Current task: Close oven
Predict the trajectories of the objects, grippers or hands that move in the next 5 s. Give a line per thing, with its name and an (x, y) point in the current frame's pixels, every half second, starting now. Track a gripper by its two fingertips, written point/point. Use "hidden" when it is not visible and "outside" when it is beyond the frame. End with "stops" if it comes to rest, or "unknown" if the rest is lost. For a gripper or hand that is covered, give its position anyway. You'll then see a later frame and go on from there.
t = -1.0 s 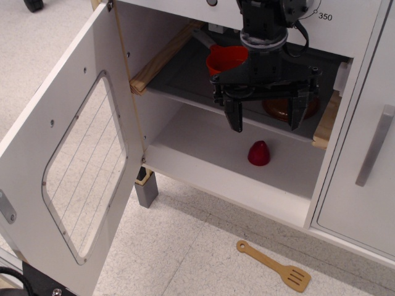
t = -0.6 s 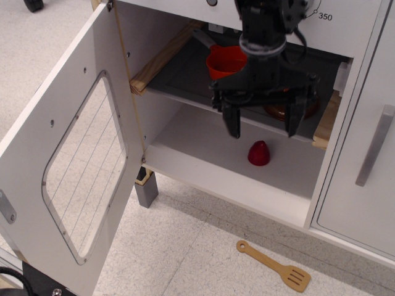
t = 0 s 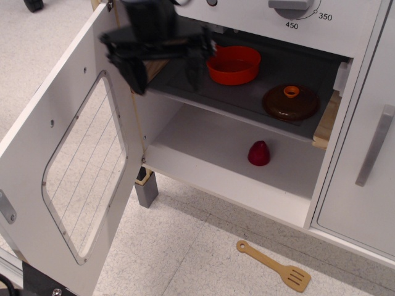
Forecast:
white oven door with window: (75, 157) (75, 157) (75, 157) (88, 160) (108, 163) (164, 154) (199, 139) (199, 139) (199, 139) (206, 133) (218, 120)
black robot gripper: (140, 94)/(196, 89) (75, 89)/(131, 92) (11, 85)/(66, 96) (28, 114)/(88, 119) (69, 133)/(136, 134) (160, 132)/(218, 118) (238, 113)/(293, 95) (207, 117)/(273, 101) (159, 157)/(215, 153) (198, 163)/(251, 157) (242, 152)/(293, 146)

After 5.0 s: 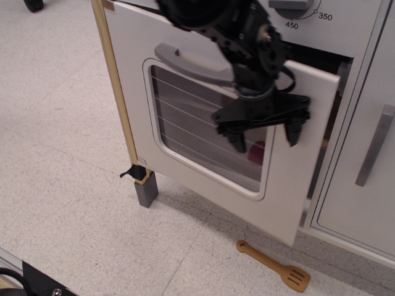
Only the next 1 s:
white oven door with window: (218, 120) (222, 114) (223, 112)
black robot gripper: (242, 152)/(293, 146) (258, 146)/(306, 137) (251, 153)/(300, 147)

